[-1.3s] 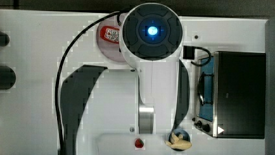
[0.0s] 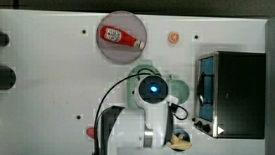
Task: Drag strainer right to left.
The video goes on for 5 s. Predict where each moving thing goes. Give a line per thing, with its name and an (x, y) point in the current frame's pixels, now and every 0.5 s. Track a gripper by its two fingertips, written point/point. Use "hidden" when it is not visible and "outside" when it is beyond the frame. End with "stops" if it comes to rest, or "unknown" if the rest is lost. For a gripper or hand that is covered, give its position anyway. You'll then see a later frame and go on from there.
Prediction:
green oval strainer: (145, 91) (145, 91) (144, 91) (137, 91) (129, 90) (115, 91) (99, 91) (82, 91) (71, 90) (64, 89) (62, 89)
gripper: (150, 115)/(142, 96) (146, 105)/(140, 87) (139, 97)/(137, 79) (131, 106)/(129, 89) (121, 102)/(120, 85) (97, 103)/(96, 85) (83, 102)/(83, 85) (71, 103)/(72, 85) (59, 100)/(59, 83) (50, 97)/(51, 79) (52, 105)/(51, 88)

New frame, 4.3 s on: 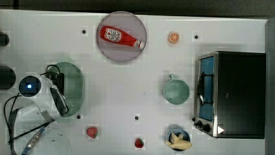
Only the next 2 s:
green oval strainer: (65, 89) (63, 89) (60, 89) (57, 89) (57, 89)
gripper: (54, 99)/(55, 81) (48, 100)/(48, 82) (61, 104)/(56, 86) (112, 68)/(97, 42) (218, 91)/(205, 62)

